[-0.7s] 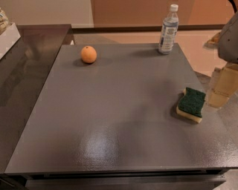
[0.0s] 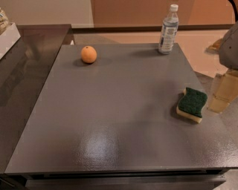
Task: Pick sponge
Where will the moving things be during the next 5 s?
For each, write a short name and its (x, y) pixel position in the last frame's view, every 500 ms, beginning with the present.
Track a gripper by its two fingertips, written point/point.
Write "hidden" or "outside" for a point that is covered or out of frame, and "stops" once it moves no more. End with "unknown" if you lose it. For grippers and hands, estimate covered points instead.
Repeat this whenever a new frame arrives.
green and yellow sponge: (192, 105) (192, 105) (192, 105) (192, 105) (192, 105) (192, 105) (191, 105) (191, 104) (189, 98) (187, 92) (185, 84)
robot gripper: (211, 112)/(206, 50) (211, 118)/(206, 60) (206, 122)/(202, 68) (201, 125)/(197, 75) (199, 126)/(196, 77) (196, 124)/(194, 81) (193, 121)/(192, 86) (192, 115)/(191, 90) (191, 104)/(190, 89) (188, 93)/(188, 85) (187, 84)/(187, 76)

